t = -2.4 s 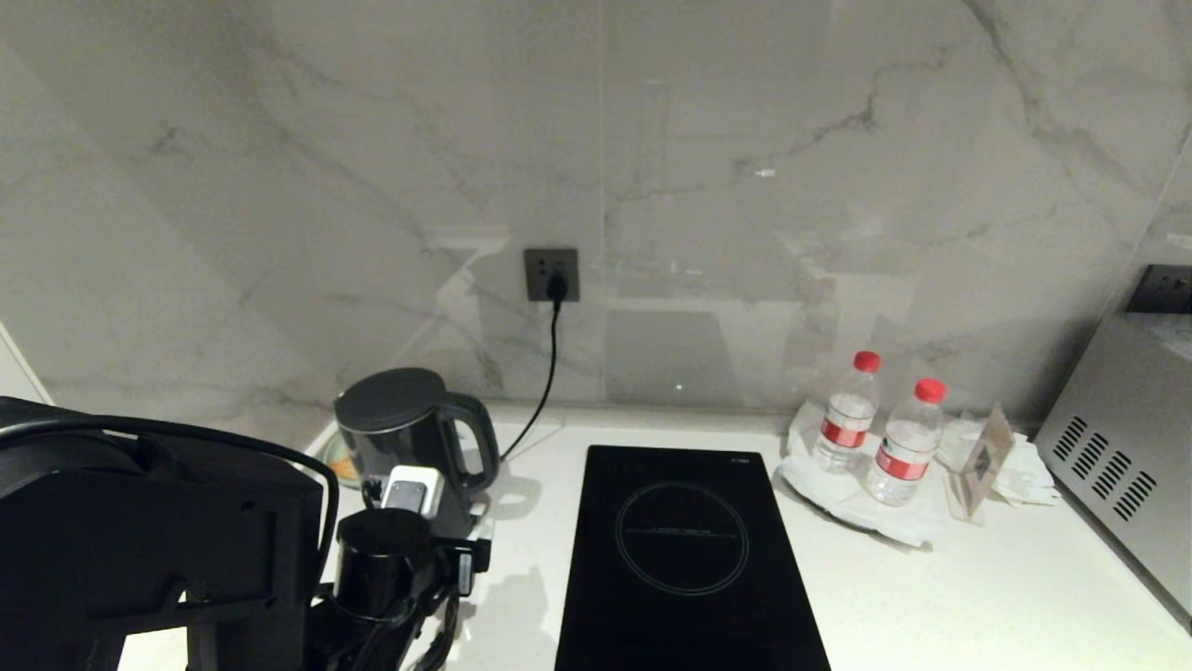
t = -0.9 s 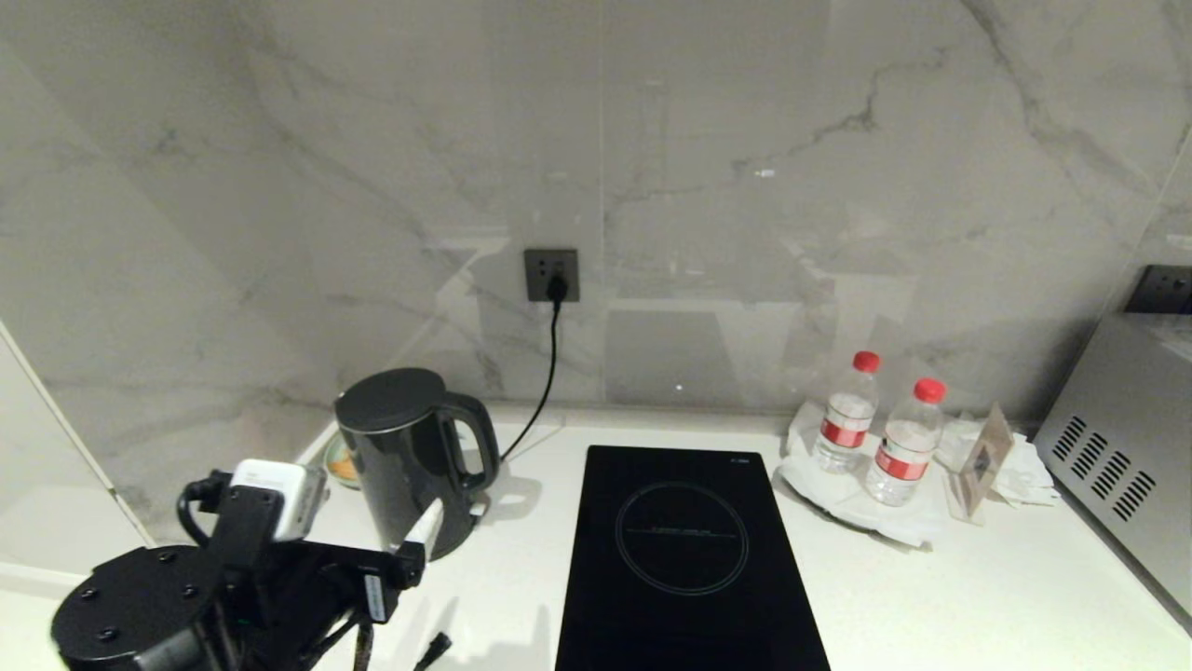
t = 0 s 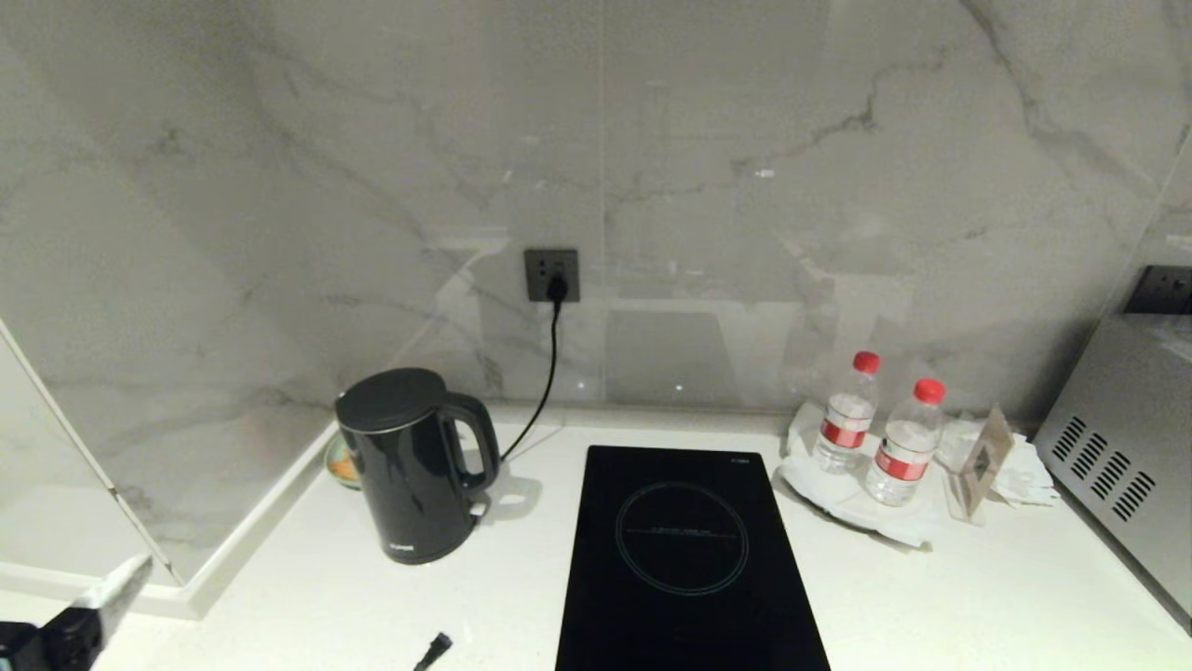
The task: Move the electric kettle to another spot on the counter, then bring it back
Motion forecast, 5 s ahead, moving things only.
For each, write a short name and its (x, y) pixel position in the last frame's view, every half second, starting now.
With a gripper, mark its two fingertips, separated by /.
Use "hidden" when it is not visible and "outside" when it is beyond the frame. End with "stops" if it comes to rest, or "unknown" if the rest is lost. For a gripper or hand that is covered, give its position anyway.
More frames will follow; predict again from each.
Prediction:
black electric kettle: (414, 464) (414, 464) (414, 464) (412, 462) (410, 459) (397, 445) (380, 432) (365, 421) stops
robot's left gripper: outside/(150, 536) outside outside outside outside outside outside outside outside (162, 423)/(166, 424) (358, 451)/(362, 452)

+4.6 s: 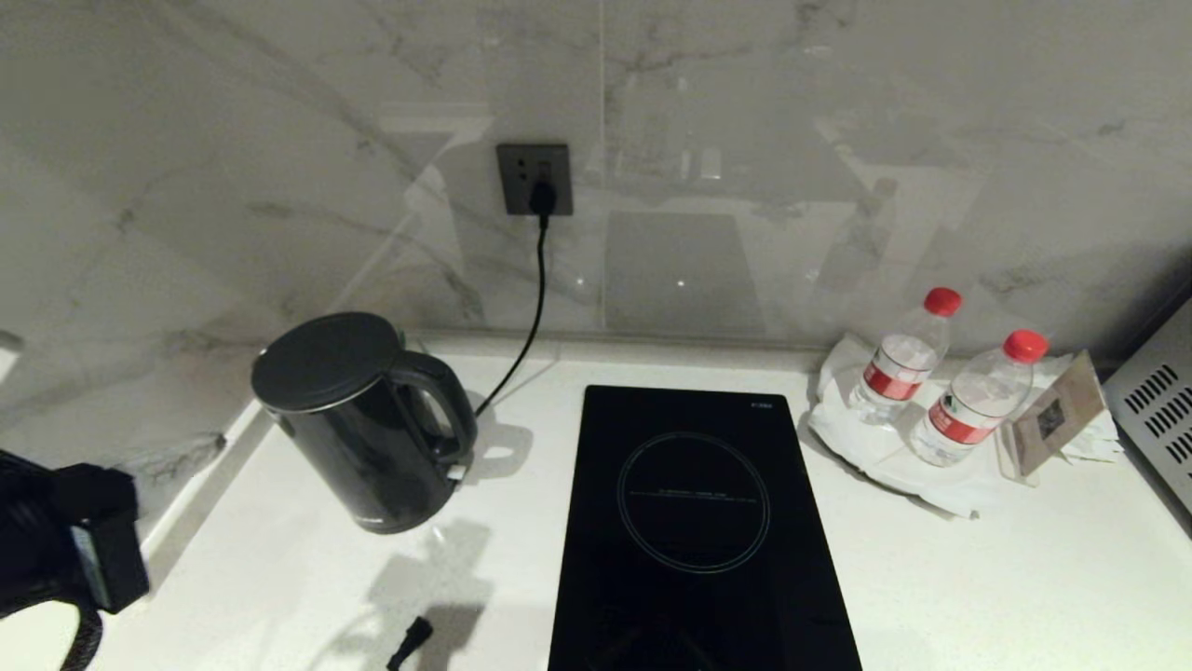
robot's left gripper: (211, 419)/(215, 420) (383, 480)/(387, 482) (467, 542)/(470, 544) (529, 500)/(532, 501) (543, 499)/(545, 500) (525, 479)/(571, 499) (490, 460)/(556, 481) (475, 458)/(549, 481) (466, 461)/(541, 482) stops

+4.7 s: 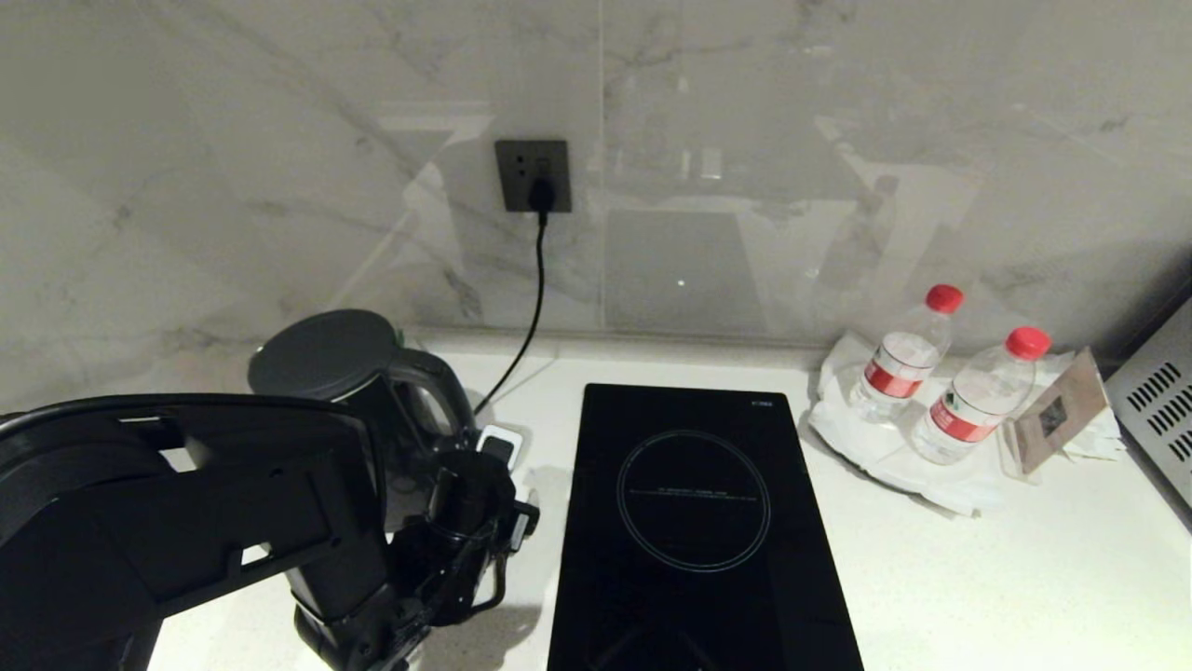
robot's left gripper: (461, 464)/(537, 484) (459, 460)/(538, 480) (453, 486)/(533, 507) (460, 489)/(538, 510) (464, 487)/(542, 508) (471, 496)/(549, 519) (478, 486)/(556, 507) (473, 477)/(550, 496) (465, 474)/(542, 490) (465, 470)/(542, 486) (458, 484)/(538, 501)

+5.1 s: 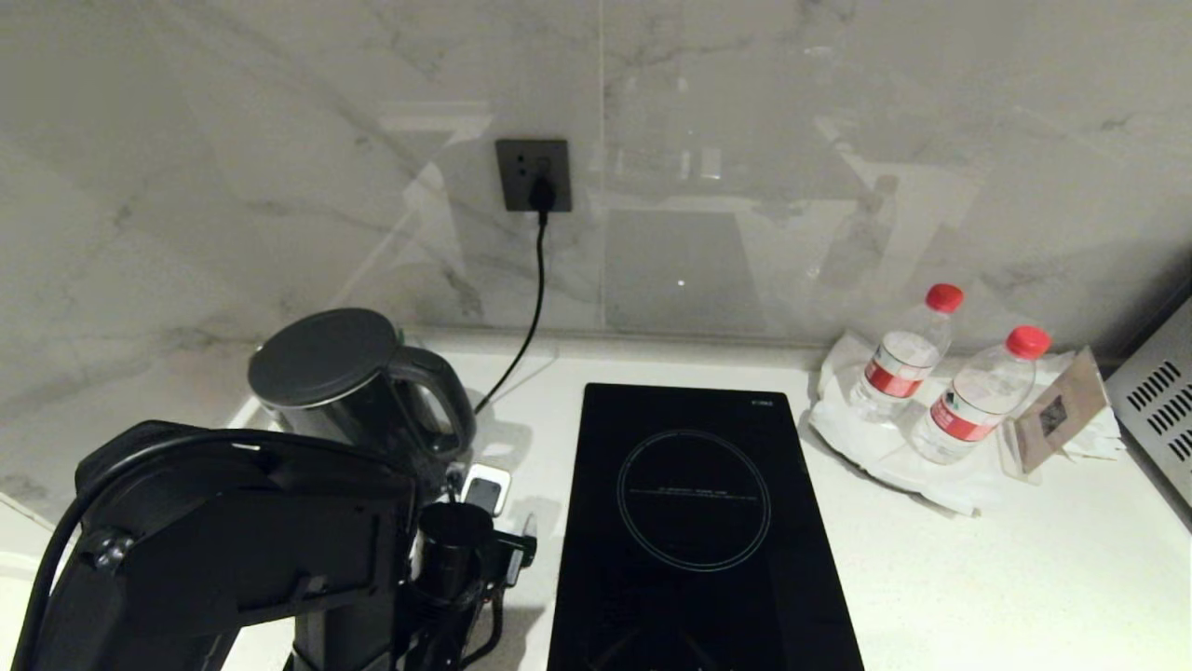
black electric kettle: (365, 421) (365, 421) (365, 421) (361, 418) (356, 414) (356, 414) (357, 414) (359, 414) (360, 408) (358, 399) (332, 370)
robot's left gripper: (455, 489)/(535, 506) (436, 489)/(526, 510) (438, 444)/(533, 460) (417, 405)/(511, 413) (418, 395)/(510, 403) (440, 387)/(533, 396) (439, 364)/(530, 369) (439, 354)/(517, 355) (461, 349)/(484, 349) (454, 335)/(477, 335) (432, 292)/(457, 292)

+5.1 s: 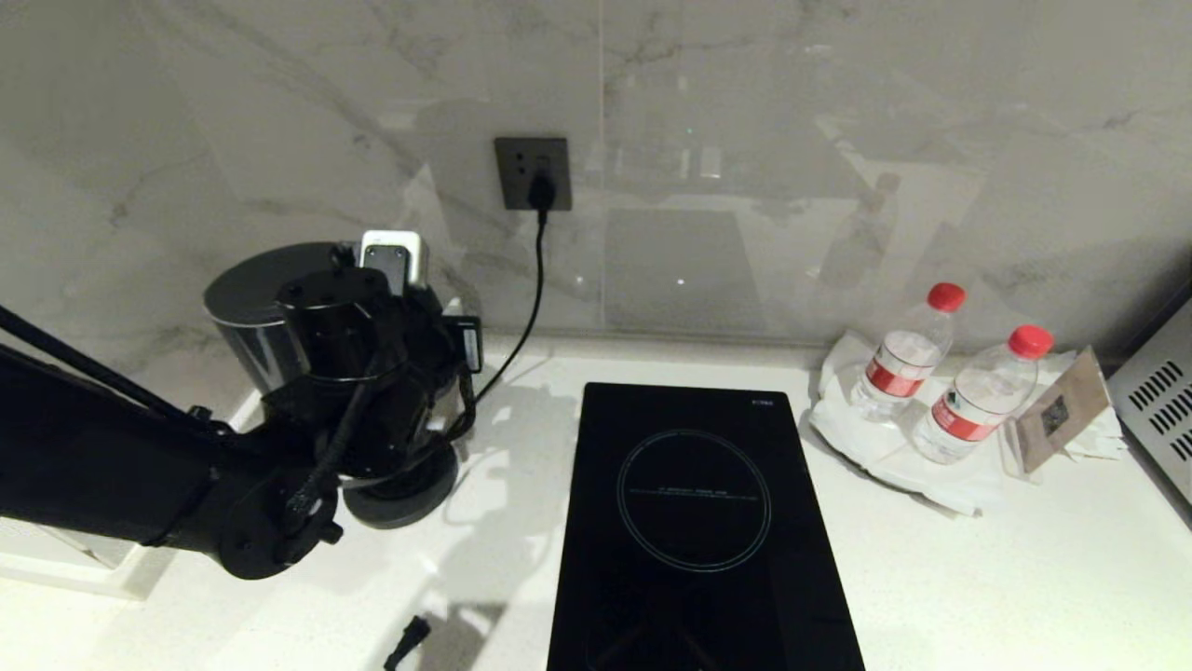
black electric kettle: (328, 365) (264, 390) (194, 447) (194, 474) (194, 501) (168, 543) (138, 587) (129, 606) (132, 603) (126, 601) (118, 580)
robot's left gripper: (428, 292)/(453, 292) (362, 313)/(392, 314) (310, 344)/(342, 346) (302, 362)/(334, 363) (302, 378)/(334, 378) (277, 432)/(309, 433) (218, 510)/(252, 509) (207, 536)/(241, 534) stops

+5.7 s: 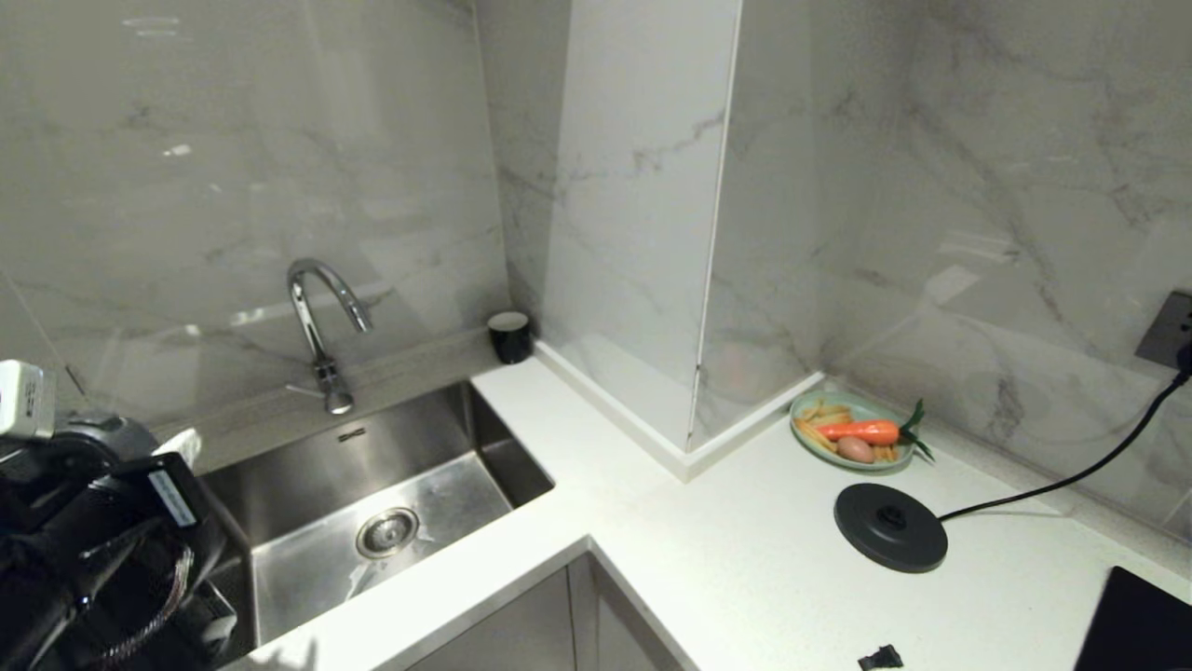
black electric kettle: (106, 550) (104, 542) (102, 534) (79, 538) (65, 549) (64, 557) stops
robot's left gripper: (155, 433)/(190, 424) (160, 399)/(190, 390) (150, 413)/(177, 403) (111, 433)/(138, 423) (105, 462)/(131, 453) (111, 481)/(137, 472) (125, 488)/(151, 478) (114, 504)/(188, 476) (119, 542)/(215, 506) (170, 577)/(273, 546) (216, 538)/(278, 523)

